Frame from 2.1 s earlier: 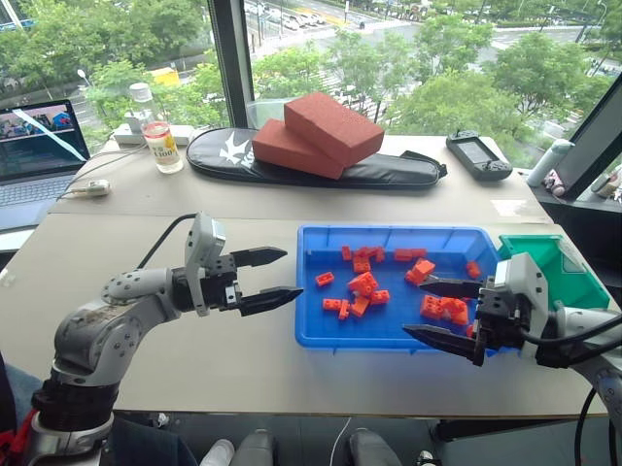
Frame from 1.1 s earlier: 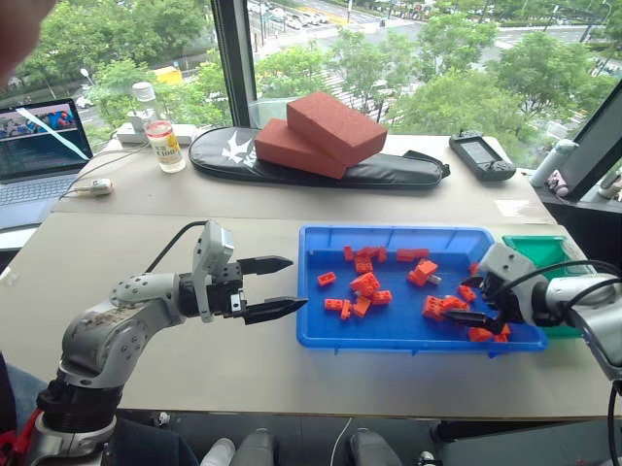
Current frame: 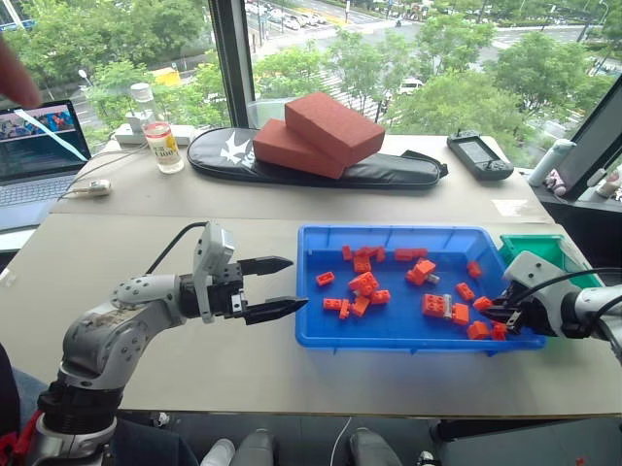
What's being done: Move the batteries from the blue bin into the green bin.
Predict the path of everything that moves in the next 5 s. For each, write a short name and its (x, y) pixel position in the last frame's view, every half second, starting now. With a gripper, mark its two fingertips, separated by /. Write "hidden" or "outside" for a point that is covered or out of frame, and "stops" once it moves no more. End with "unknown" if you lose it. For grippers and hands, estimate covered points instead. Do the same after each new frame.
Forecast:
gray battery: (447, 306) (449, 306) (447, 305) (447, 306) (453, 300) (494, 268) (562, 255) hidden hidden hidden hidden
red toy brick: (483, 304) (489, 316) (487, 316) (487, 316) (488, 316) (490, 318) (486, 316) (483, 314) (485, 315) stops
red toy brick: (423, 269) (425, 269) (423, 268) (423, 268) (424, 268) (426, 269) (422, 268) (420, 265) (433, 256) (446, 247) (466, 269)
right gripper: (490, 301)/(479, 312) (461, 277)/(445, 310) (446, 284)/(441, 317) (440, 289)/(437, 320) (446, 287)/(442, 314) (490, 256)/(476, 281) (537, 243)/(512, 260) (449, 236)/(421, 257) (451, 238)/(429, 254) (453, 239)/(436, 251) (465, 255)/(449, 266)

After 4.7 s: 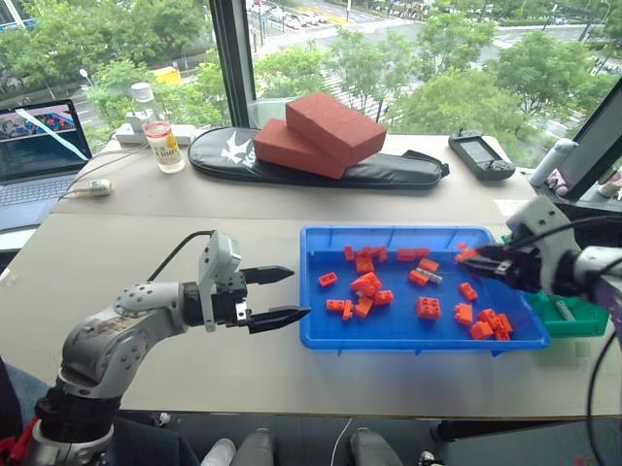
gray battery: hidden hidden hidden hidden (540, 281) hidden hidden (531, 273) (531, 273) hidden (533, 274)
gray battery: (429, 275) (425, 274) (422, 272) (431, 265) (511, 217) hidden hidden (547, 300) (546, 301) hidden (548, 302)
red toy brick: (466, 256) (467, 278) (469, 299) (471, 312) (474, 315) (474, 315) (474, 314) (469, 314) stops
large red toy brick: (365, 283) (364, 283) (362, 283) (362, 283) (363, 283) (363, 283) (363, 283) (361, 282) (363, 280) (419, 284) hidden
right gripper: (474, 249)/(457, 262) (458, 258)/(444, 269) (442, 267)/(431, 276) (442, 265)/(434, 273) (518, 221)/(509, 228) (440, 247)/(427, 261) (379, 265)/(360, 286) (374, 265)/(351, 288) (371, 270)/(358, 282) (418, 245)/(392, 262) (394, 254)/(368, 274)

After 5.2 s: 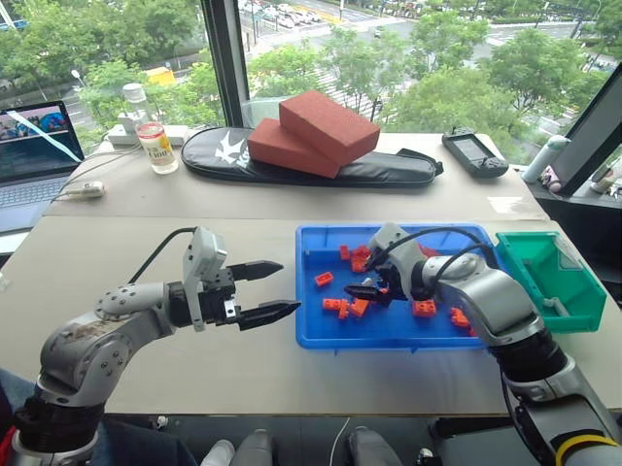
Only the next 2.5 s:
gray battery: (363, 286) (361, 286) (360, 286) (362, 281) (535, 195) (544, 238)
right gripper: (364, 267)/(343, 288) (362, 275)/(343, 294) (362, 276)/(346, 294) (366, 272)/(349, 289) (534, 190)/(518, 198) (544, 228)/(525, 233)

